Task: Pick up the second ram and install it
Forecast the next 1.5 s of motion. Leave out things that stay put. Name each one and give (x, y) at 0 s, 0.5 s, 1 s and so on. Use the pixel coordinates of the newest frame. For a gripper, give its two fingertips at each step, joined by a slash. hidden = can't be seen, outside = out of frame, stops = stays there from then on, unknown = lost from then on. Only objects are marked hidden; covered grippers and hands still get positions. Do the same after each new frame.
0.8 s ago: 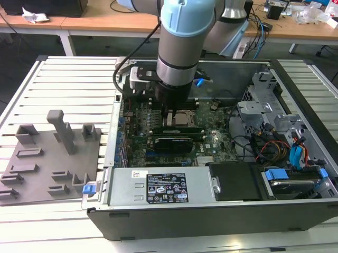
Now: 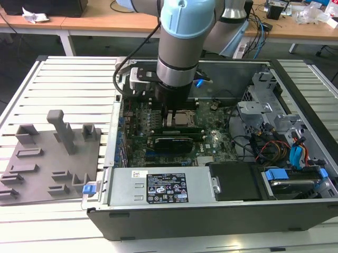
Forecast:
gripper: (161, 137)/(161, 138) (177, 136)/(177, 136) (179, 126)/(179, 126) (179, 125)/(179, 125)

